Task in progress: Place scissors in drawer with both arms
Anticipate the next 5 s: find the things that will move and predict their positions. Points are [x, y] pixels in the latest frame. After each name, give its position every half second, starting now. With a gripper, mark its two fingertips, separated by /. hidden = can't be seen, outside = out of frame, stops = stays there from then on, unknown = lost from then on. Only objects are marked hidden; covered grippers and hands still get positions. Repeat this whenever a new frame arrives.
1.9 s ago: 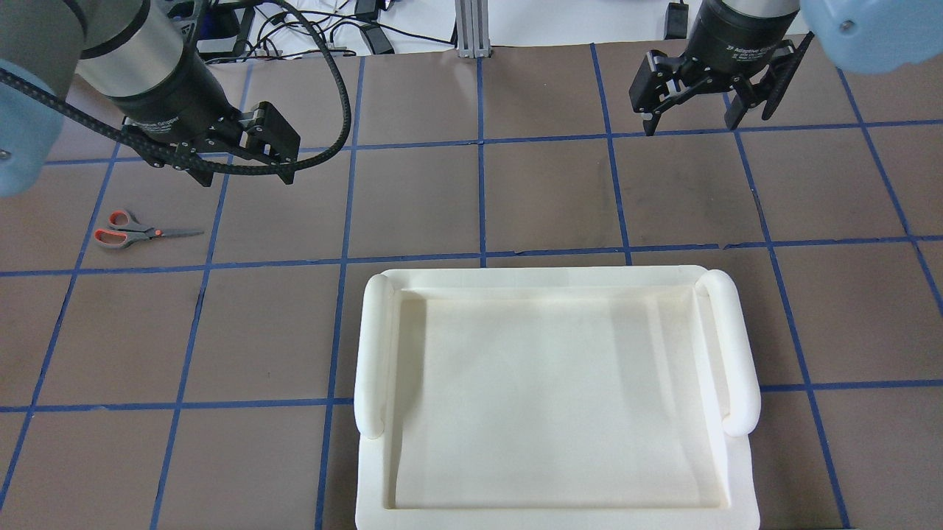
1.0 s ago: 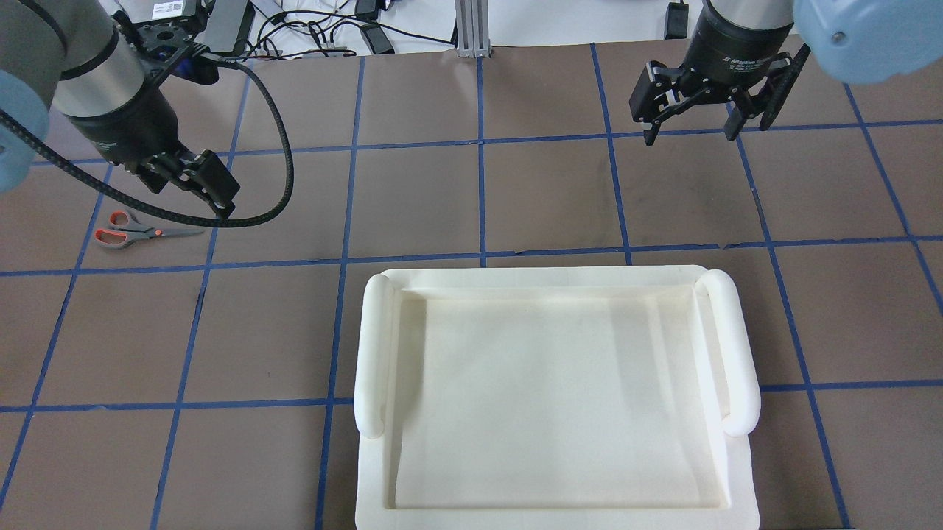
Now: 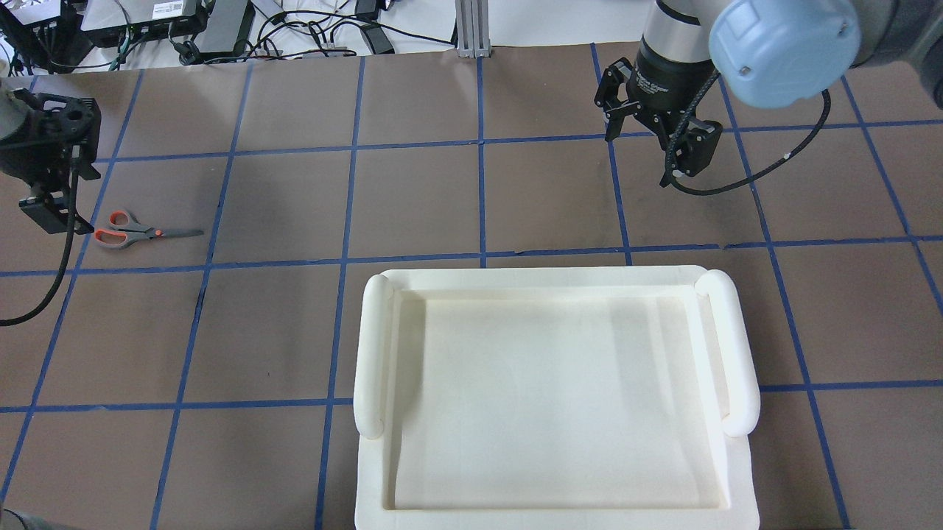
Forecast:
orange-handled scissors: [143, 231] [143, 231] [143, 231] [143, 231] [143, 231] [143, 231] [143, 231] [140, 235] [137, 231] [134, 224] [136, 207]
robot's left gripper: [98, 185]/[94, 233] [116, 194]/[95, 240] [127, 200]/[106, 243] [142, 212]/[120, 253] [151, 217]/[129, 258] [151, 221]/[134, 259] [153, 228]/[140, 256] [152, 234]/[144, 252] [149, 232]/[142, 249] [145, 223]/[138, 240] [151, 208]/[141, 225]
robot's right gripper: [615, 140]/[666, 181] [560, 181]/[588, 225] [526, 209]/[539, 254] [515, 227]/[522, 270] [519, 235]/[525, 277] [523, 243]/[527, 284] [525, 254]/[529, 293] stops

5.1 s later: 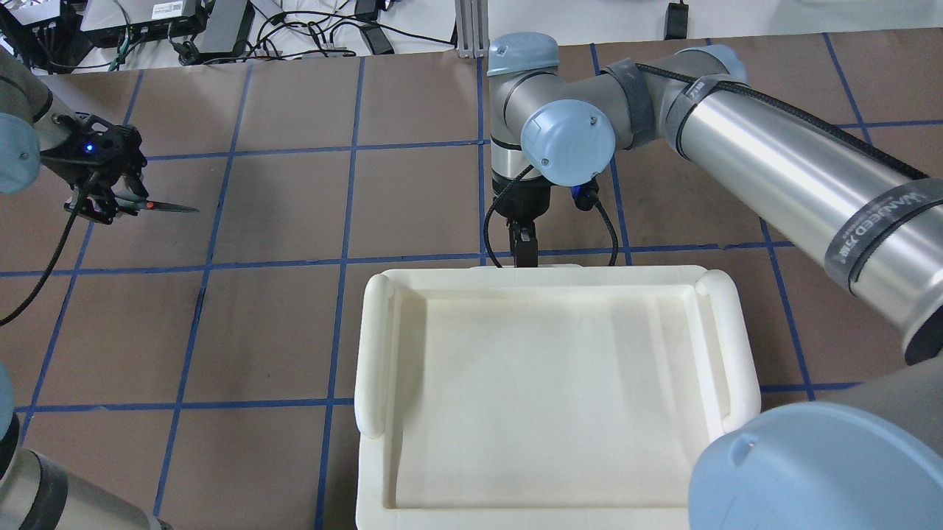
orange-handled scissors: [137, 203] [152, 175] [205, 167] [229, 171] [232, 172] [240, 175] [247, 177] [252, 177] [252, 177] [253, 178] [262, 176]
wooden drawer with white handle: [528, 325] [528, 309] [527, 292] [526, 277] [527, 266] [529, 256] [529, 247] [529, 239] stops
robot's left gripper: [150, 200]/[139, 218] [160, 170]/[147, 189] [214, 162]/[202, 183] [236, 167]/[224, 188] [237, 168]/[224, 190] [243, 173]/[231, 195] [251, 174]/[241, 196] [253, 175]/[244, 196] [253, 175]/[244, 196] [253, 176]/[243, 197] [264, 173]/[255, 195]
robot's right gripper: [519, 252]/[524, 290] [514, 227]/[525, 267] [513, 206]/[530, 246] [509, 192]/[529, 231] [508, 182]/[529, 220] [513, 169]/[535, 207] [512, 161]/[535, 199] [513, 153]/[536, 190] [516, 152]/[540, 189] [517, 133]/[541, 172] [528, 97]/[568, 136]

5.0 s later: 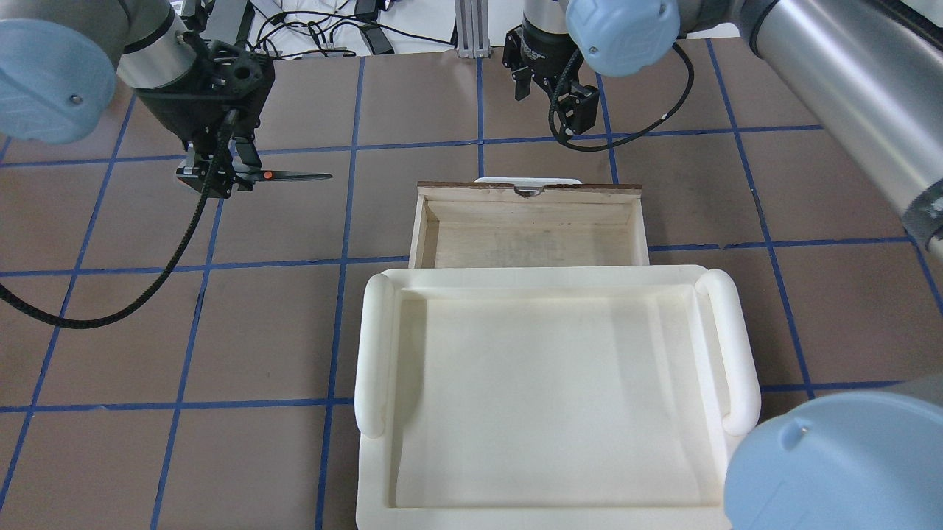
orange-handled scissors: [259, 175] [348, 191] [414, 205] [458, 216] [493, 227] [508, 244] [512, 256] [514, 265] stops
robot's left gripper: [262, 173]/[253, 195] [350, 187]/[346, 209] [415, 203]/[413, 226] [460, 211]/[461, 234] [493, 227]/[496, 248] [507, 243]/[509, 264] [509, 255]/[511, 276] [509, 260]/[511, 282] [511, 241]/[514, 279] [492, 191]/[499, 232] [379, 139]/[405, 179]
robot's right gripper: [527, 98]/[566, 138] [580, 70]/[644, 94] [634, 86]/[709, 94] [649, 106]/[726, 100] [659, 140]/[735, 126] [663, 143]/[740, 128] [680, 143]/[759, 130] [688, 142]/[769, 131] stops

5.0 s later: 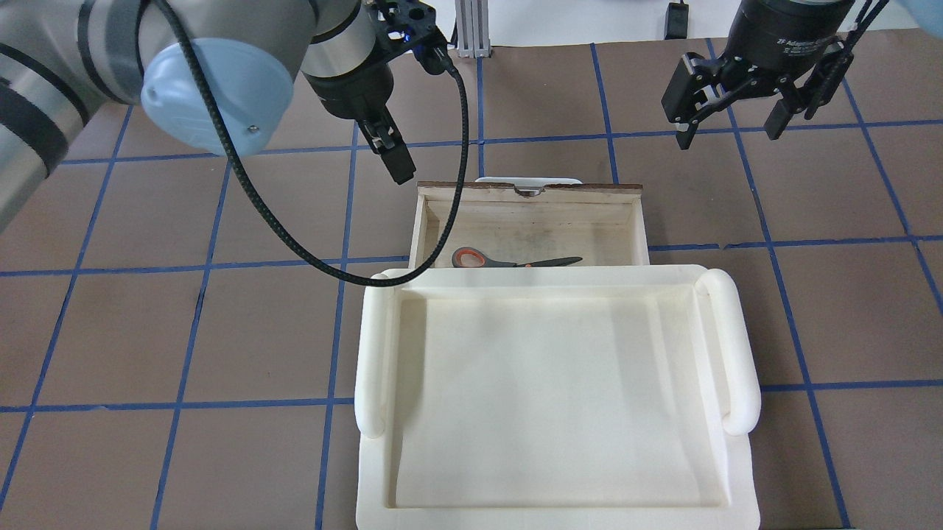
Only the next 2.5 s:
robot's left gripper: [382, 141]/[407, 180] [282, 132]/[344, 160] [230, 185]/[306, 186] [217, 191]/[296, 188] stops

